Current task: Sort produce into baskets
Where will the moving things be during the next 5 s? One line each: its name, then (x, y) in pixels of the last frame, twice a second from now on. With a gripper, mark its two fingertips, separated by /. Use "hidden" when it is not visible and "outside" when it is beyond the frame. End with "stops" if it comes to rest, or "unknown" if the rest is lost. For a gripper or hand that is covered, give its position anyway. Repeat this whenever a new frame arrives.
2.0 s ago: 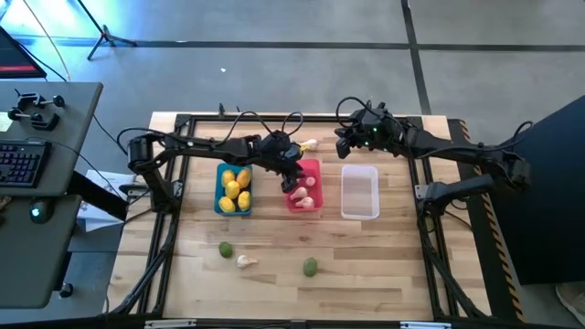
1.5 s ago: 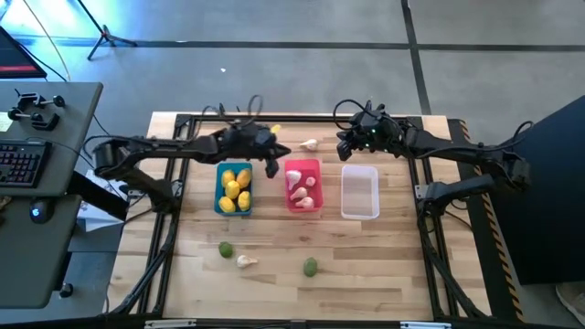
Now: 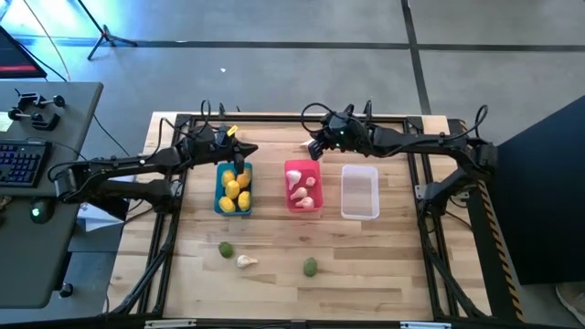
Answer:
garlic bulb: (309, 144) (309, 145) (308, 145) (308, 150) (307, 162) (306, 175) (302, 186) (295, 193) stops
robot's left gripper: (258, 147)/(258, 147) (259, 152)/(259, 152) (258, 151)/(258, 151) (258, 150)/(258, 150) (259, 152)/(259, 152) (260, 157)/(260, 157) (258, 159)/(258, 159) (260, 167)/(260, 167) (271, 181)/(271, 181) (278, 180)/(278, 180) (276, 166)/(276, 166)
robot's right gripper: (311, 133)/(311, 133) (310, 147)/(316, 143) (307, 150)/(314, 141) (308, 148)/(312, 143) (310, 139)/(313, 136) (312, 175)/(315, 171) (307, 192)/(311, 189) (304, 193)/(313, 186) (329, 183)/(330, 182) (328, 195)/(328, 195) (323, 200)/(323, 200)

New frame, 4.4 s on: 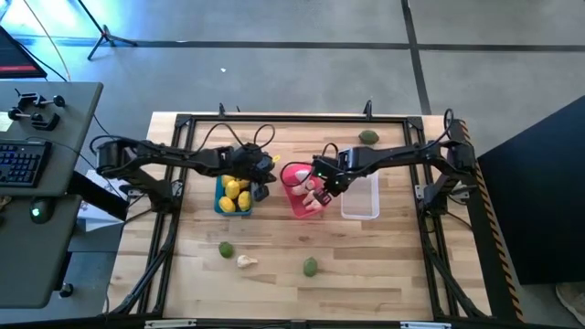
robot's left gripper: (276, 180)/(276, 180) (277, 168)/(277, 168) (272, 150)/(272, 150) (271, 145)/(271, 145) (272, 169)/(272, 169) (267, 182)/(267, 182) (260, 222)/(260, 222) (251, 259)/(251, 260) (248, 256)/(248, 265) (245, 256)/(246, 272) (255, 254)/(255, 269)
robot's right gripper: (330, 192)/(330, 192) (323, 200)/(323, 200) (315, 201)/(315, 201) (315, 180)/(315, 180) (312, 181)/(312, 181) (327, 180)/(327, 180) (325, 185)/(325, 185) (326, 191)/(326, 191) stops

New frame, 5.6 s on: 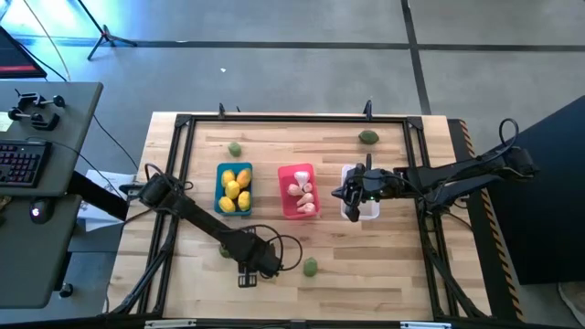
robot's left gripper: (248, 255)/(248, 264) (257, 245)/(257, 248) (299, 209)/(300, 211) (304, 194)/(305, 196) (298, 194)/(302, 200) (300, 188)/(304, 194) (314, 189)/(314, 189) (327, 190)/(327, 190) (320, 186)/(320, 186) (309, 183)/(309, 183) (267, 171)/(267, 171)
robot's right gripper: (332, 194)/(332, 194) (332, 194)/(332, 194) (332, 193)/(332, 193) (335, 192)/(335, 192) (335, 185)/(335, 185) (345, 162)/(348, 160) (361, 143)/(371, 135) (359, 144)/(367, 133) (362, 145)/(369, 135) (368, 148)/(372, 142) (354, 145)/(360, 141)

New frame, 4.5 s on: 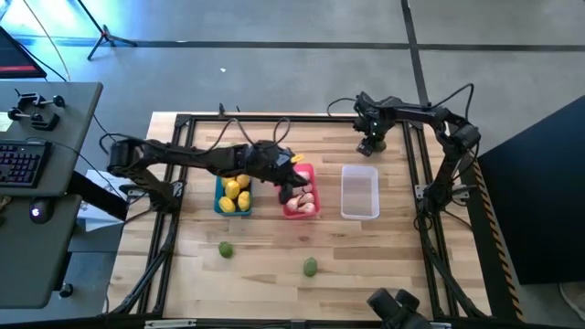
dark green avocado: (378, 144) (366, 146) (361, 162) (356, 178) (356, 183) stops
robot's left gripper: (309, 183)/(309, 183) (267, 171)/(267, 171) (257, 162)/(257, 162) (257, 162)/(257, 162) (257, 163)/(257, 163) (257, 164)/(257, 164) (256, 168)/(256, 168) (248, 168)/(248, 168) (244, 166)/(244, 166) (245, 165)/(245, 165) (245, 169)/(245, 169)
robot's right gripper: (368, 148)/(372, 142) (354, 145)/(360, 141) (348, 165)/(356, 164) (349, 173)/(357, 172) (349, 177)/(357, 177) (346, 179)/(359, 179) (352, 172)/(364, 170) (332, 187)/(337, 185) (310, 247)/(316, 246) (302, 271)/(318, 272) (304, 264)/(318, 266)

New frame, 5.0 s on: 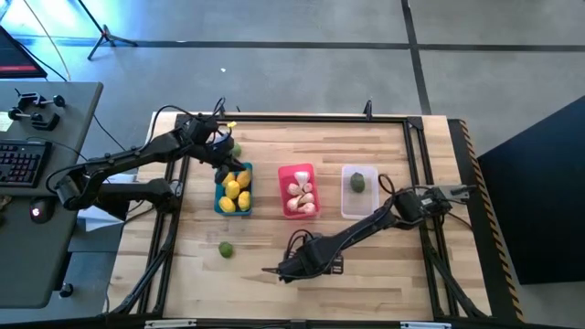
robot's left gripper: (245, 169)/(245, 169) (246, 168)/(246, 168) (251, 161)/(251, 161) (252, 153)/(252, 153) (252, 153)/(252, 153) (246, 149)/(246, 149) (242, 147)/(242, 147) (241, 143)/(238, 151) (239, 141)/(234, 150) (237, 143)/(232, 151) (235, 145)/(234, 149)
robot's right gripper: (304, 264)/(318, 266) (307, 245)/(314, 244) (346, 188)/(353, 185) (349, 185)/(355, 184) (345, 180)/(354, 179) (342, 178)/(355, 176) (343, 165)/(346, 163) (347, 158)/(349, 157) stops

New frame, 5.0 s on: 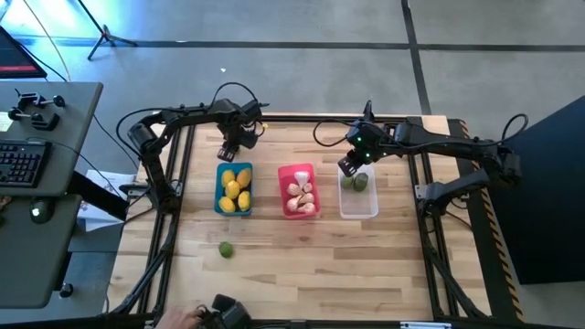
green avocado: hidden hidden (255, 156) (273, 155) (310, 164) (339, 176) (360, 184) (364, 190) (365, 195) (361, 200) (359, 202)
robot's left gripper: (235, 145)/(234, 149) (237, 145)/(236, 147) (250, 153)/(250, 154) (267, 151)/(267, 152) (310, 160)/(310, 160) (343, 174)/(343, 174) (359, 184)/(359, 184) (365, 191)/(365, 191) (364, 196)/(364, 196) (364, 197)/(363, 198) (364, 187)/(363, 189)
robot's right gripper: (346, 160)/(348, 158) (346, 159)/(348, 158) (346, 155)/(348, 154) (354, 148)/(355, 146) (369, 137)/(371, 135) (377, 127)/(379, 126) (381, 122)/(383, 122) stops

